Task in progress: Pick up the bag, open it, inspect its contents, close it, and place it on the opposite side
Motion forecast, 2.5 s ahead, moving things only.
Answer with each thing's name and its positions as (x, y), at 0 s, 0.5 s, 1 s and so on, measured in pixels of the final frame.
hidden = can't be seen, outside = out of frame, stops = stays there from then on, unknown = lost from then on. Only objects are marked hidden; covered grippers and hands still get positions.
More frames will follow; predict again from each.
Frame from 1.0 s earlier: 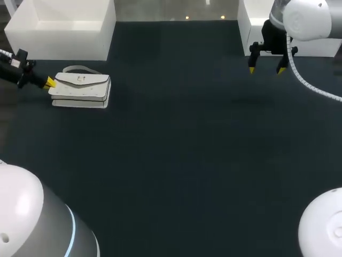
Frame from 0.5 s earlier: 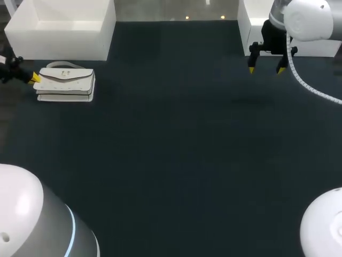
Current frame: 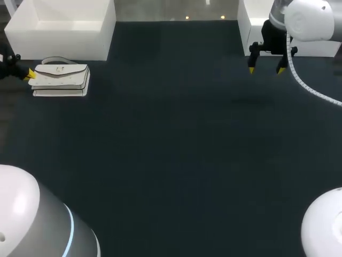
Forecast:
robot's left gripper: (31, 75) (30, 70) (26, 68) (28, 69) (40, 67) (50, 66)

